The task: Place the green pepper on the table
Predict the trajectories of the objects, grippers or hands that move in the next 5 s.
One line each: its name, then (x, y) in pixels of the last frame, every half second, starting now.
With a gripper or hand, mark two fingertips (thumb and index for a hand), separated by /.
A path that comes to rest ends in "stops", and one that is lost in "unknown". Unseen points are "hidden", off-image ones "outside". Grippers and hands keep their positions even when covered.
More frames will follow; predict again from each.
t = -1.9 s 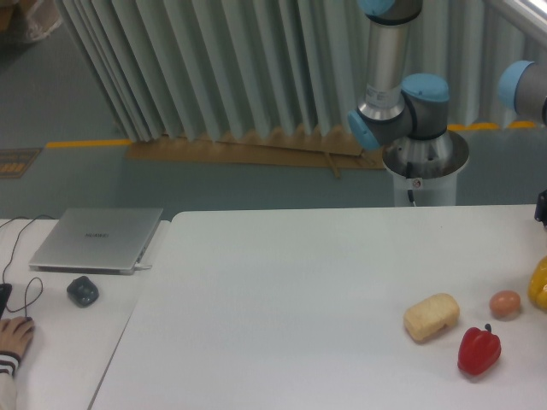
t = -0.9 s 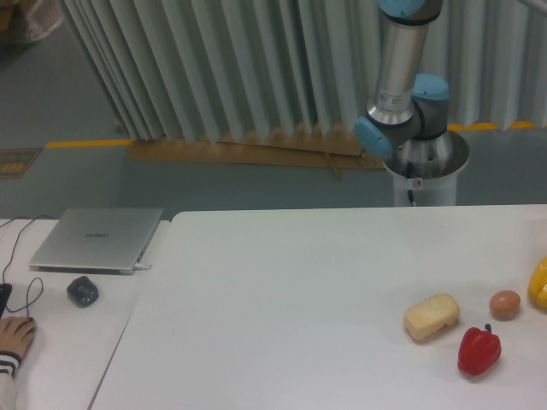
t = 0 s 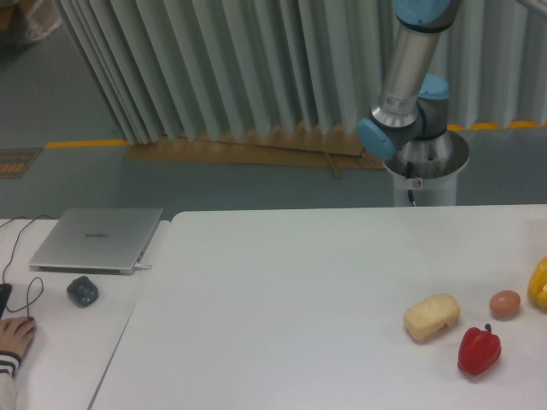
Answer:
green bell pepper: hidden hidden hidden hidden hidden hidden hidden hidden (520, 257) (489, 261) (443, 266)
robot gripper: outside outside outside outside outside outside outside outside (544, 264)/(512, 249) (511, 267)/(482, 253) (462, 272)/(438, 257)

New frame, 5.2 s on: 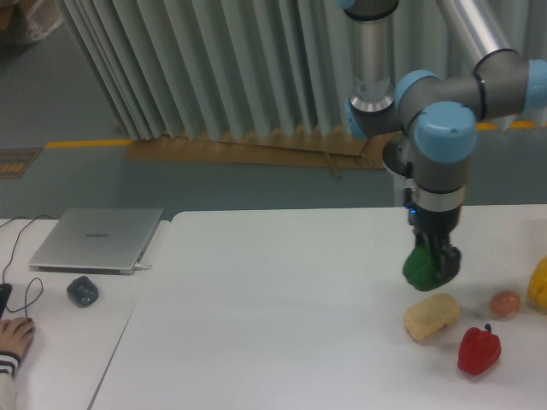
green bell pepper: (427, 267) (402, 267) (377, 267) (360, 270) (366, 284) (372, 294) (375, 296) (377, 298) (382, 304) (378, 301) (378, 301)
robot gripper: (446, 274)/(423, 259) (417, 275)/(400, 259) (388, 275)/(377, 259) (366, 279)/(360, 262) (373, 294)/(367, 276) (379, 304)/(372, 286) (381, 306)/(375, 288) (383, 308)/(376, 289) (386, 312)/(376, 289) (389, 310)/(378, 286) (396, 299)/(386, 275)

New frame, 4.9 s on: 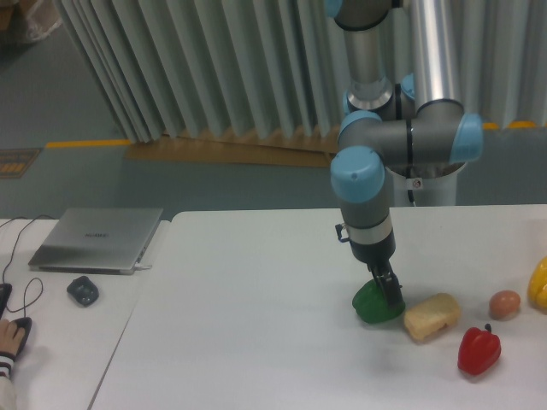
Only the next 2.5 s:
robot gripper: (395, 302)/(385, 278) (398, 287)/(389, 264) (401, 271)/(393, 249) (401, 260)/(395, 239) (398, 254)/(392, 234) (394, 249)/(390, 229)
human hand: (0, 330)/(5, 320) (0, 330)/(9, 320) (0, 330)/(13, 319) (0, 328)/(15, 317) (0, 325)/(15, 314) (0, 322)/(15, 310)

